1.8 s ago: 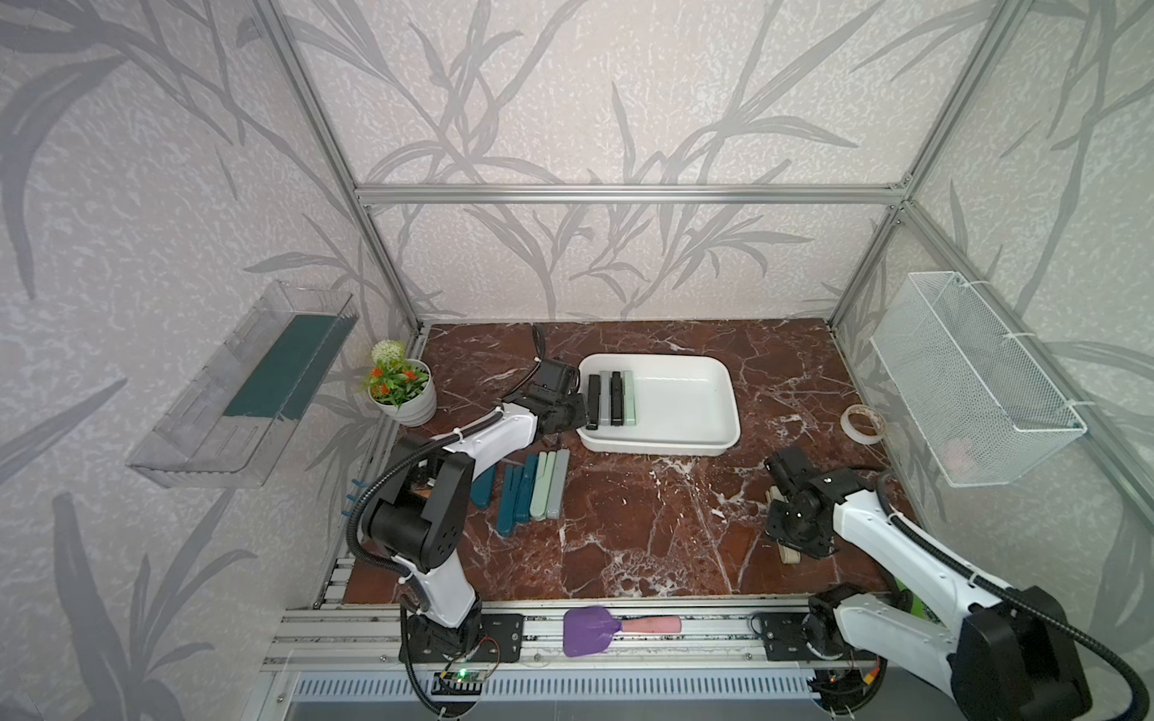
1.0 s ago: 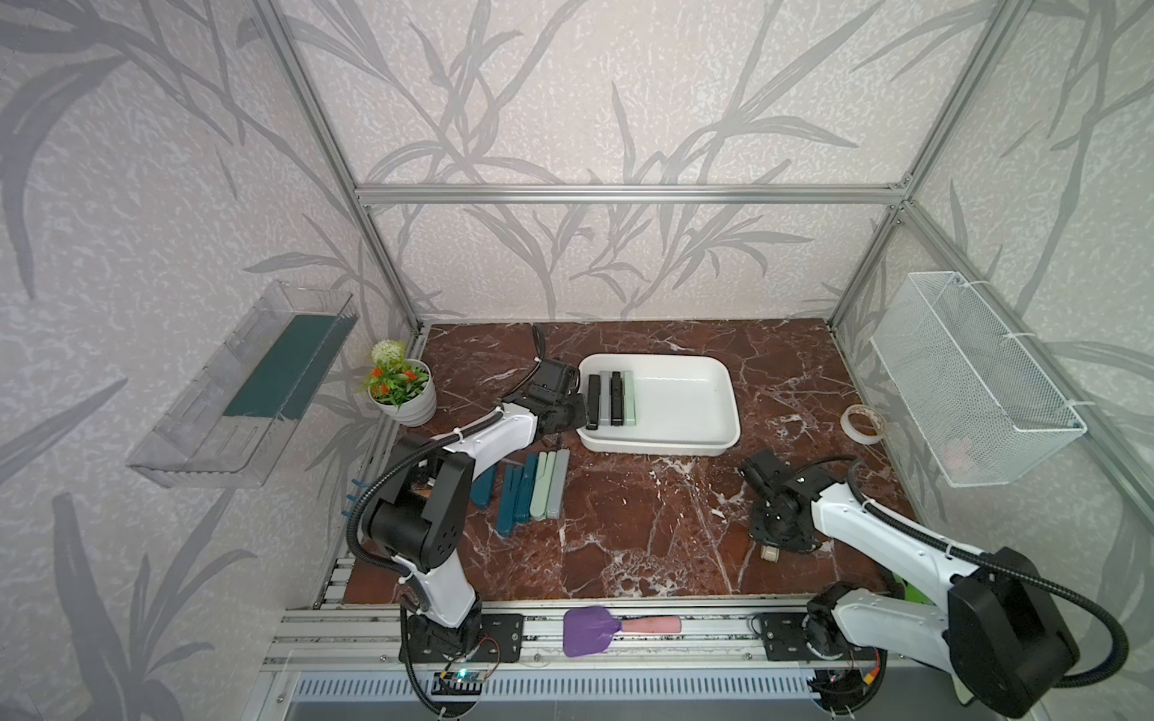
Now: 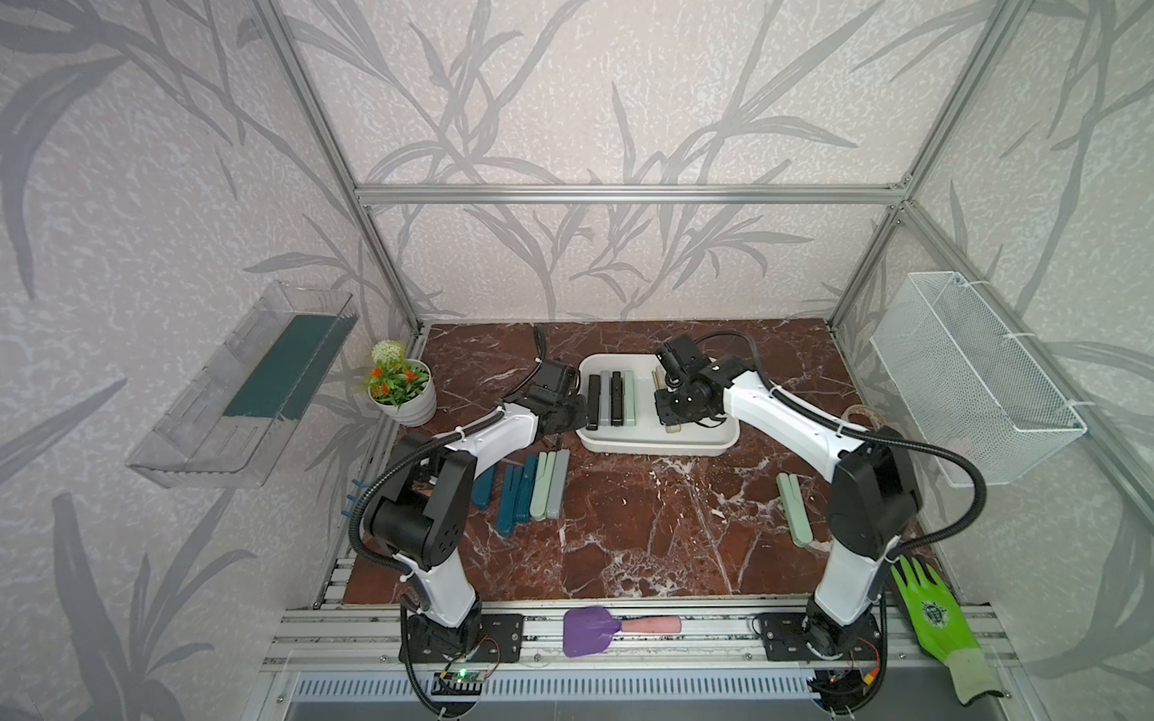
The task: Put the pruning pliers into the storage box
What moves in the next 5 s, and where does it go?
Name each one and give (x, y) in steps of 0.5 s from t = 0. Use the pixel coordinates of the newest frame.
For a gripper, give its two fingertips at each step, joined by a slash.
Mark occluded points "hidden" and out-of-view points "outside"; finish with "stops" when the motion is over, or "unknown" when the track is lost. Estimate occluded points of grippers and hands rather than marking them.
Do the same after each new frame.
beige pruning pliers: (665, 400) (647, 397) stops
robot's right gripper: (663, 411)/(673, 410) (638, 406)/(647, 405) (634, 403)/(643, 402) (635, 403)/(644, 404) (630, 399)/(644, 400) (637, 389)/(651, 390) (757, 405)/(776, 408) (788, 496)/(812, 504) (777, 507)/(805, 518) (778, 515)/(801, 524) (790, 515)/(802, 520)

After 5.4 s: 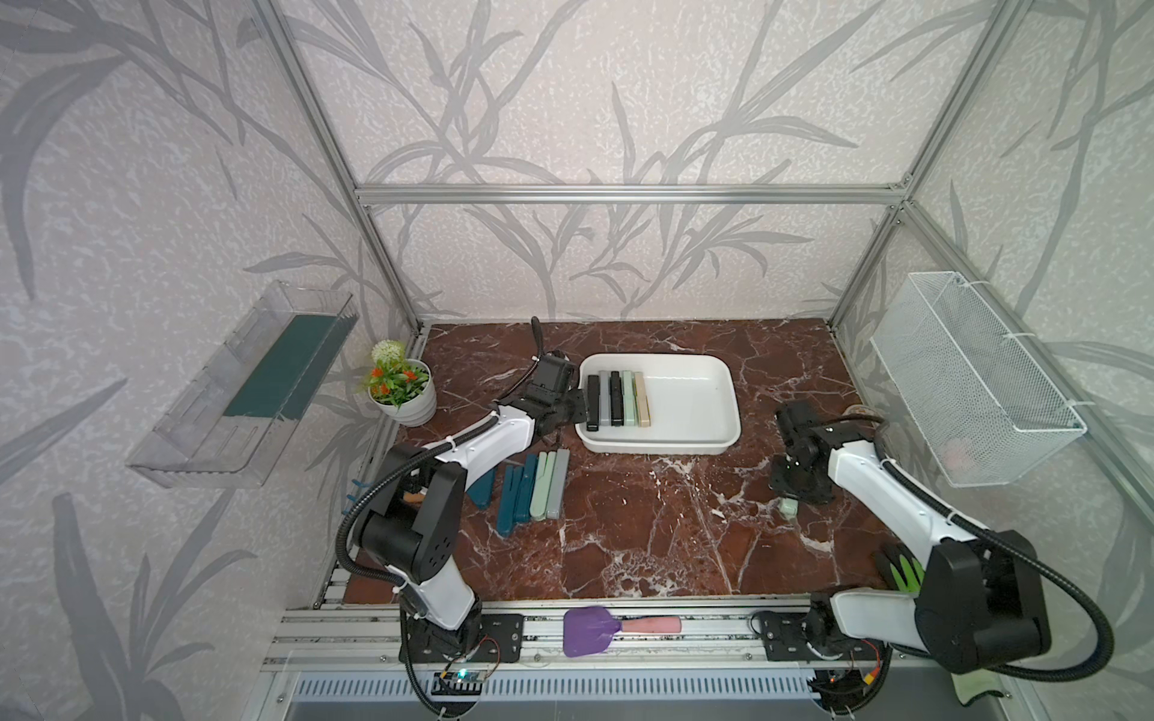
light green pruning pliers: (786, 485) (700, 384) (662, 389) (657, 394) (653, 393) (653, 393) (653, 396) hidden hidden hidden (653, 397)
robot's left gripper: (574, 406)/(584, 405) (572, 403)/(581, 401) (571, 406)/(578, 405) (573, 406)/(580, 405) (574, 406)/(580, 405) (575, 405)/(581, 403) (575, 404)/(582, 403) (554, 395)/(580, 391) (505, 404)/(534, 397) (542, 454)/(566, 453) (545, 489)/(564, 489)
robot's right gripper: (780, 490)/(793, 493) (691, 400)/(703, 399) (654, 401)/(663, 399) (649, 407)/(659, 406) (645, 402)/(655, 402) (645, 401)/(656, 402) (645, 400)/(658, 401) (652, 372)/(673, 373) (600, 448)/(626, 447) (737, 393)/(757, 399) (730, 400)/(745, 404)

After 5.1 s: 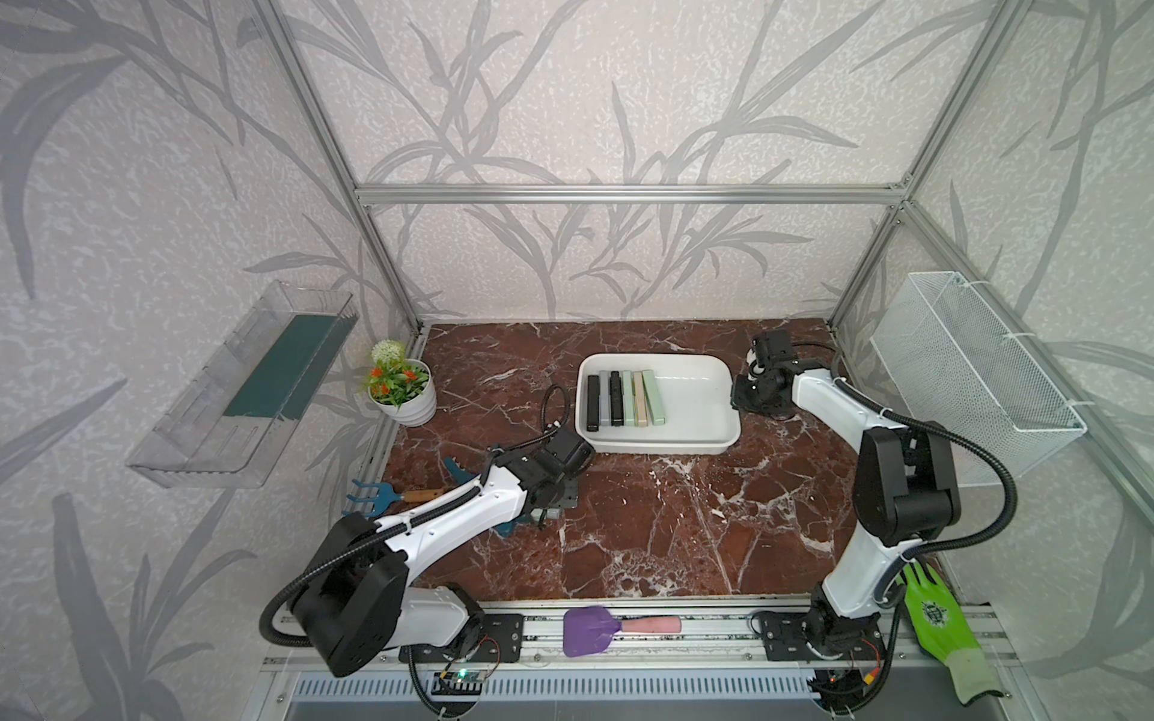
gray pruning pliers: (557, 483) (557, 483) (557, 483) (561, 483) (593, 445) (673, 360) (677, 385) (669, 392) (658, 396) stops
robot's left gripper: (546, 491)/(565, 490) (548, 493)/(565, 493) (551, 494)/(566, 495) (556, 494)/(567, 494) (575, 455)/(587, 456) (658, 367)/(670, 368) (681, 389)/(692, 389) (668, 399)/(678, 399) (654, 403)/(664, 402) stops
robot's right gripper: (728, 400)/(741, 403) (725, 401)/(735, 404) (724, 400)/(734, 402) (724, 399)/(733, 401) (723, 397)/(732, 399) (716, 403)/(723, 405) stops

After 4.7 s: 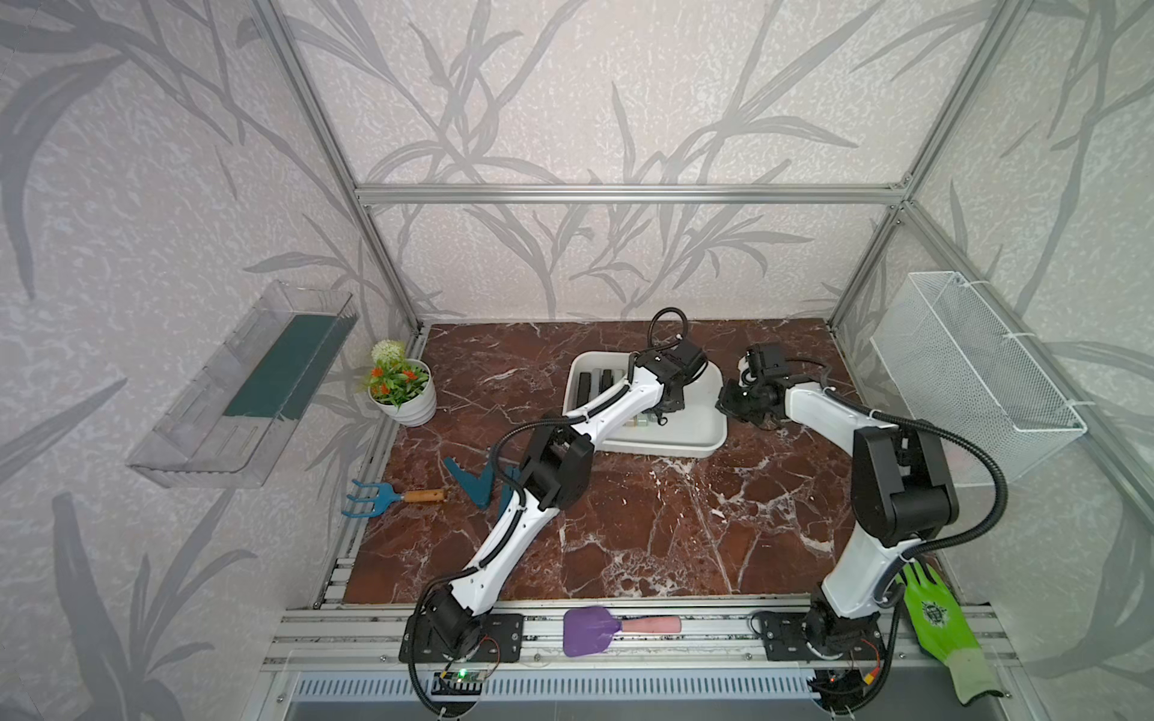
robot's left gripper: (648, 402)/(660, 401) (646, 400)/(660, 400) (640, 380)/(657, 381) (552, 409)/(574, 412) (515, 461)/(540, 461) (499, 454)/(524, 447) (462, 464)/(486, 451) (463, 466)/(486, 453) (464, 465)/(487, 454) (474, 467)/(496, 457) (480, 467)/(501, 458)
robot's right gripper: (713, 404)/(719, 406) (713, 404)/(719, 406) (713, 404)/(719, 406) (714, 404)/(720, 407) (716, 400)/(735, 408) (652, 407)/(683, 405) (544, 489)/(575, 481) (530, 500)/(560, 492) (542, 498)/(566, 492) (561, 492)/(581, 489) (556, 485)/(576, 483)

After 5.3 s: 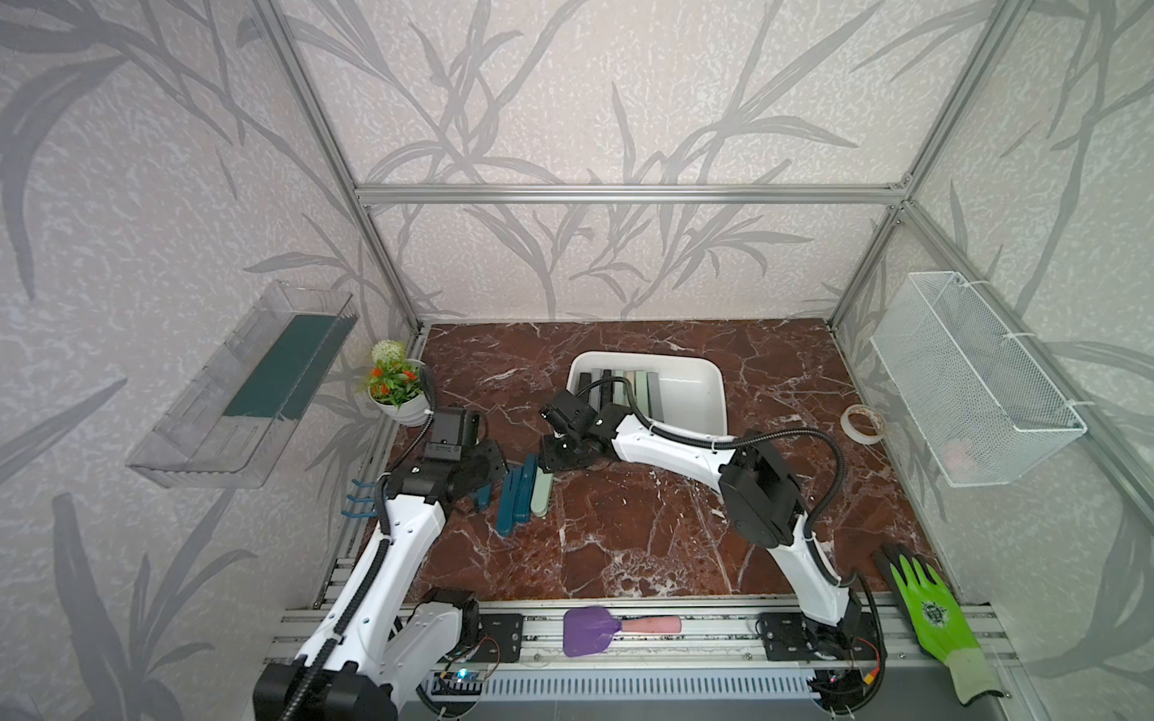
teal pruning pliers: (526, 487) (526, 487) (526, 487) (526, 487) (526, 487) (526, 487) (527, 487) (528, 487) (532, 431) (650, 363) (680, 383)
robot's left gripper: (482, 467)/(503, 458) (483, 467)/(503, 458) (489, 465)/(510, 458) (496, 465)/(517, 458) (516, 478)/(534, 474) (516, 485)/(532, 482) (520, 479)/(533, 478) (522, 478)/(530, 477) (526, 419)/(534, 419) (649, 341)/(656, 342) (680, 372)/(687, 372)
robot's right gripper: (535, 462)/(553, 461) (546, 469)/(560, 467) (559, 473)/(572, 472) (562, 475)/(581, 473) (604, 428)/(623, 427) (690, 385)/(709, 388) (694, 392)/(713, 395) (699, 395)/(718, 399) (719, 391)/(739, 395) (729, 408)/(747, 412) (718, 411)/(728, 414)

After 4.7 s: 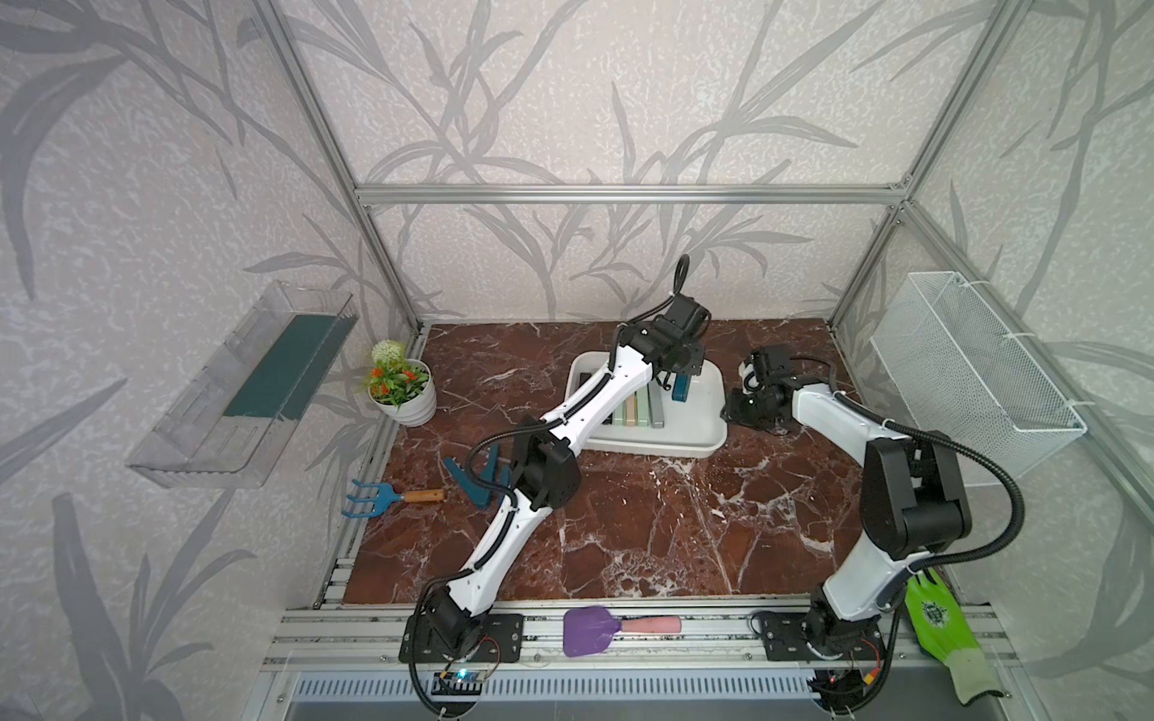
teal pruning pliers: (685, 373) (676, 391) (669, 398) stops
robot's left gripper: (683, 356)/(690, 357) (677, 376)/(684, 377) (669, 387)/(675, 387) (663, 384)/(673, 385) (662, 383)/(674, 383) (630, 342)/(652, 345) (499, 437)/(528, 436) (448, 489)/(489, 467) (463, 485)/(502, 465) (456, 484)/(494, 461) (462, 486)/(493, 468)
robot's right gripper: (720, 413)/(733, 417) (715, 410)/(723, 413) (715, 407)/(722, 409) (713, 409)/(719, 411) (713, 409)/(719, 411) (714, 405)/(724, 409) (710, 398)/(727, 402) (704, 398)/(725, 403) stops

